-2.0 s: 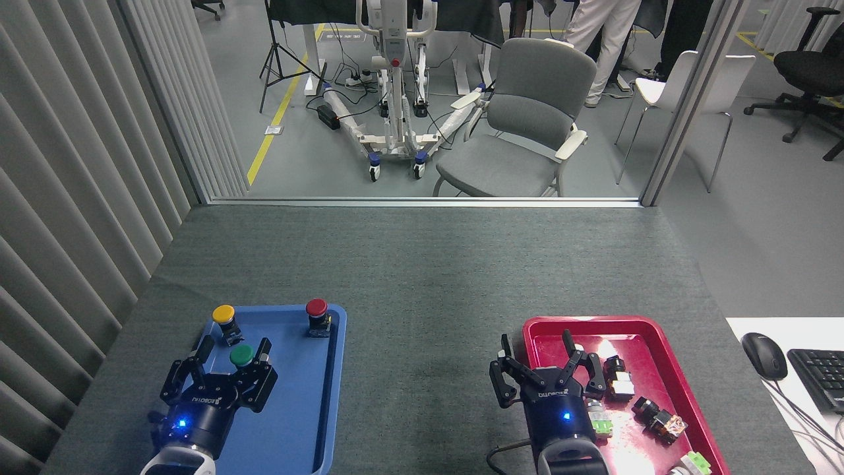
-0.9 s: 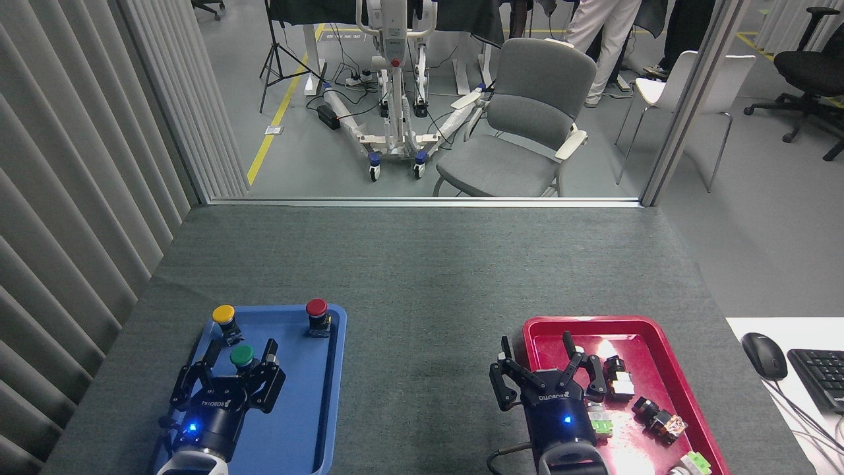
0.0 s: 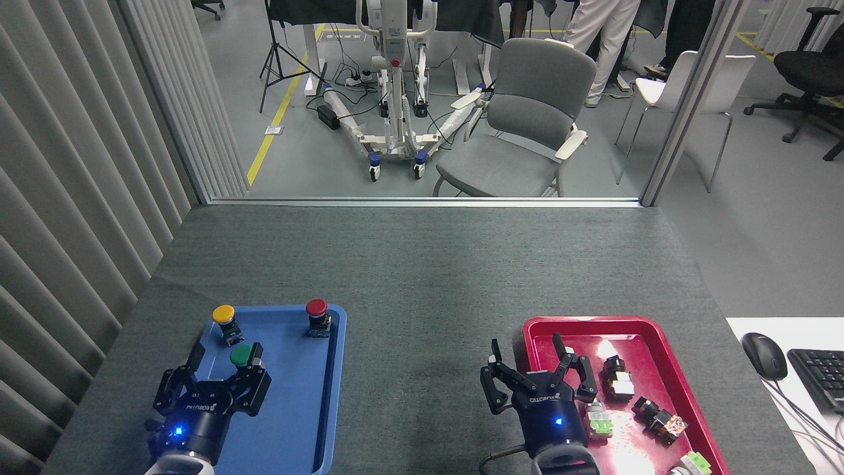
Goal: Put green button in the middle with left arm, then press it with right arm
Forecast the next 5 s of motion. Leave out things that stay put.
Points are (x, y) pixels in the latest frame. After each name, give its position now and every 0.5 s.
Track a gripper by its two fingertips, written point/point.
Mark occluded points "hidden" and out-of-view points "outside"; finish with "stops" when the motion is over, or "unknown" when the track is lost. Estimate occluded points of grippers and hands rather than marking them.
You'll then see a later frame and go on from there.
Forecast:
green push button: (245, 365) (245, 365) (245, 365) (245, 365) (245, 365) (245, 365) (245, 365) (250, 365) (257, 367) (313, 364) (438, 370)
robot's left gripper: (201, 340)/(254, 339) (202, 347)/(255, 346) (227, 369)/(278, 373) (244, 367)/(293, 374) (227, 369)/(277, 370) (231, 356)/(278, 354) (235, 354)/(268, 352) (245, 358)/(263, 357) (251, 359)/(265, 358) (321, 349)/(328, 351) (443, 360)/(452, 367)

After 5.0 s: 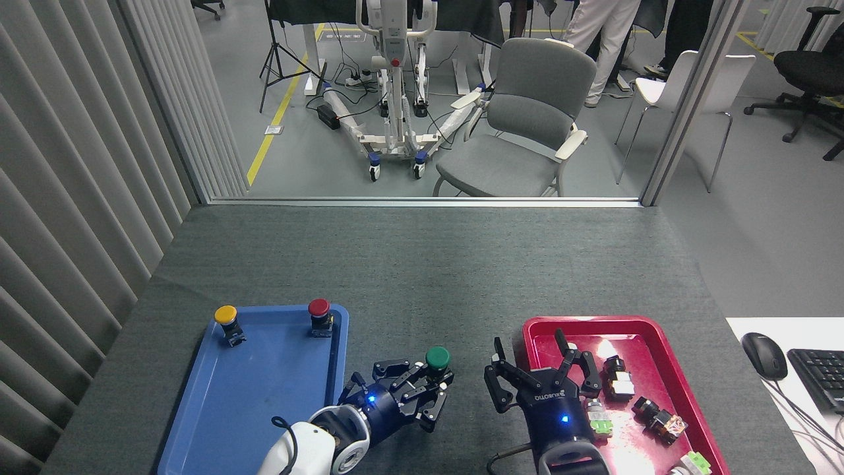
green push button: (438, 369) (429, 375) (422, 383) stops
robot's left gripper: (442, 360)/(450, 367) (431, 366)/(444, 376) (412, 362)/(447, 392) (389, 361)/(423, 392) (228, 371)/(282, 370) (233, 348)/(288, 337) (261, 332)/(315, 330) (255, 330)/(310, 325) (275, 331)/(329, 330) stops
robot's right gripper: (555, 331)/(499, 340) (553, 333)/(498, 342) (553, 332)/(498, 341) (549, 329)/(494, 339) (527, 332)/(476, 345) (512, 333)/(470, 344) (452, 341)/(449, 342) (430, 340)/(430, 340) (428, 346)/(428, 346) (424, 355)/(424, 355) (419, 367)/(419, 367)

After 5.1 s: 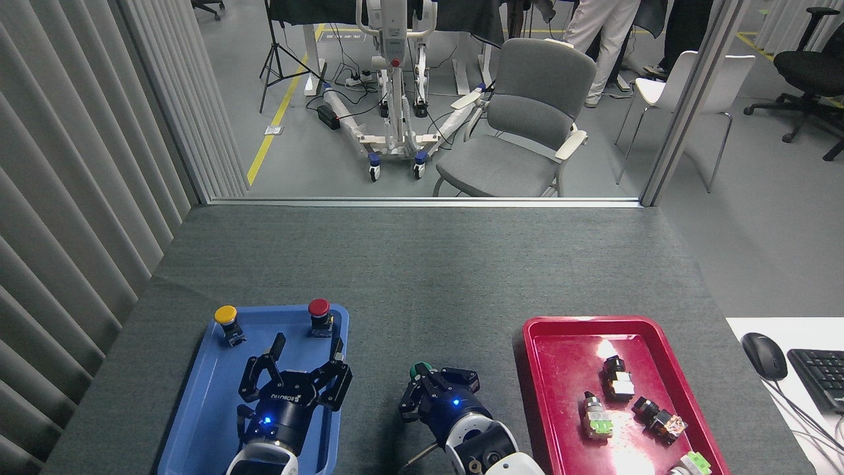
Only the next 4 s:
robot's right gripper: (419, 369)/(419, 369) (417, 371)/(417, 371) (433, 322)/(399, 335) (487, 319)/(434, 328) (506, 330)/(452, 338) (530, 341)/(475, 344) (540, 343)/(485, 344) (562, 342)/(506, 342) (584, 342)/(528, 341)

